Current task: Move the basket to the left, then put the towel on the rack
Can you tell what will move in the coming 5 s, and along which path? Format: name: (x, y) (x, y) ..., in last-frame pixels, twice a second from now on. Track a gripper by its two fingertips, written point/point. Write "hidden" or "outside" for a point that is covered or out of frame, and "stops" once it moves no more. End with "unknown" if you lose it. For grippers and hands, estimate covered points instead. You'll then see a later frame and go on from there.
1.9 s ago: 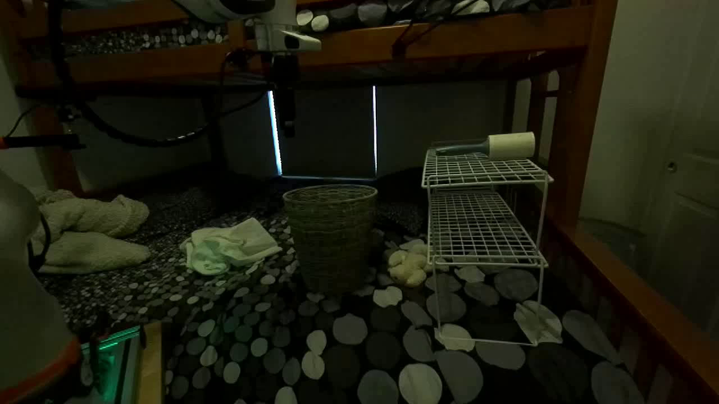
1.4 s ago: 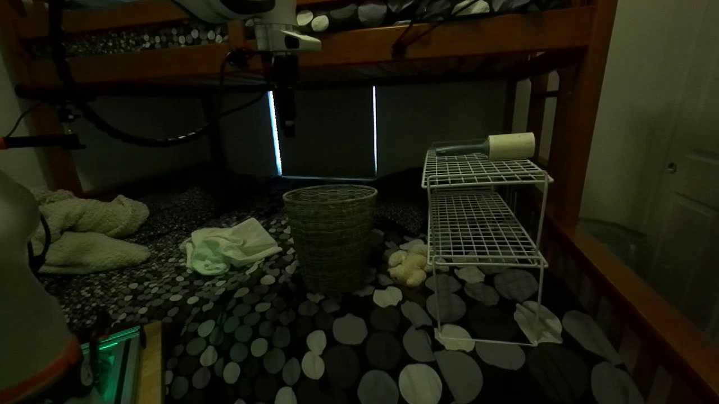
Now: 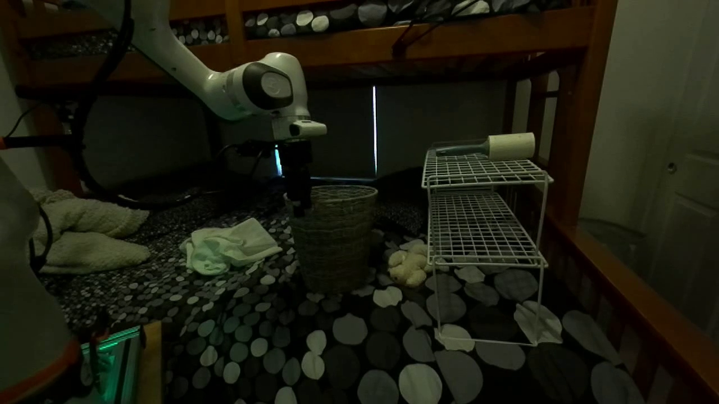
woven basket: (330, 239) (330, 239) (330, 239) (329, 236) (321, 224) (313, 211) (298, 199) (272, 189) (246, 179) (231, 180) (222, 187)
gripper: (302, 215)/(308, 208) (303, 208)/(311, 199) (308, 190)/(316, 178) (308, 226)/(316, 213) (314, 226)/(318, 219) (310, 208)/(310, 207) (293, 169)/(293, 169) (281, 170)/(281, 170) (253, 163)/(253, 163) (222, 165)/(222, 165) (213, 171)/(213, 171)

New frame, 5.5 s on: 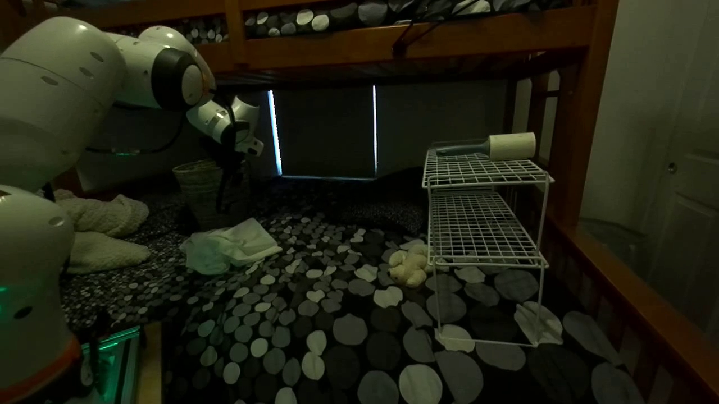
white towel: (229, 247) (229, 247) (229, 247) (229, 247) (229, 247) (229, 247) (229, 247) (230, 248) (242, 241) (258, 230) (294, 221)
gripper: (227, 180)/(227, 180) (234, 182)/(230, 178) (253, 168)/(242, 157) (231, 218)/(219, 209) (226, 226)/(216, 217) (222, 239)/(213, 230) (239, 247)/(234, 244) (243, 242)/(242, 242) (262, 218)/(262, 218) (291, 188)/(291, 188) (361, 154)/(361, 153)

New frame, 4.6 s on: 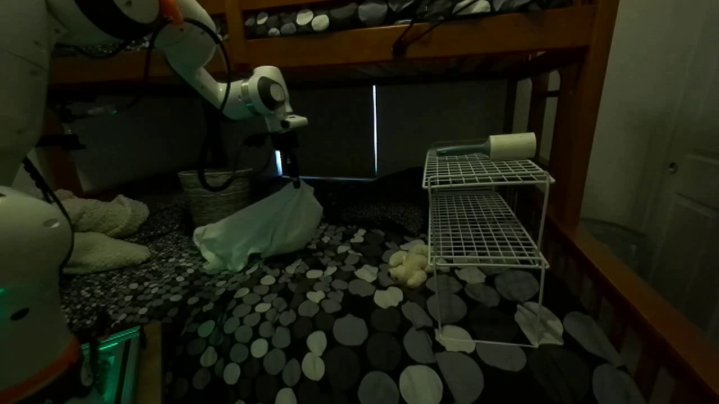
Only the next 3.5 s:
white towel: (262, 228) (302, 219) (342, 211) (381, 191) (409, 133) (417, 135) (465, 116) (481, 174)
gripper: (299, 186)/(299, 186) (376, 140)/(376, 140) (385, 126)/(385, 126) (387, 91)/(387, 91) (433, 4)/(433, 4) outside outside (570, 3)/outside

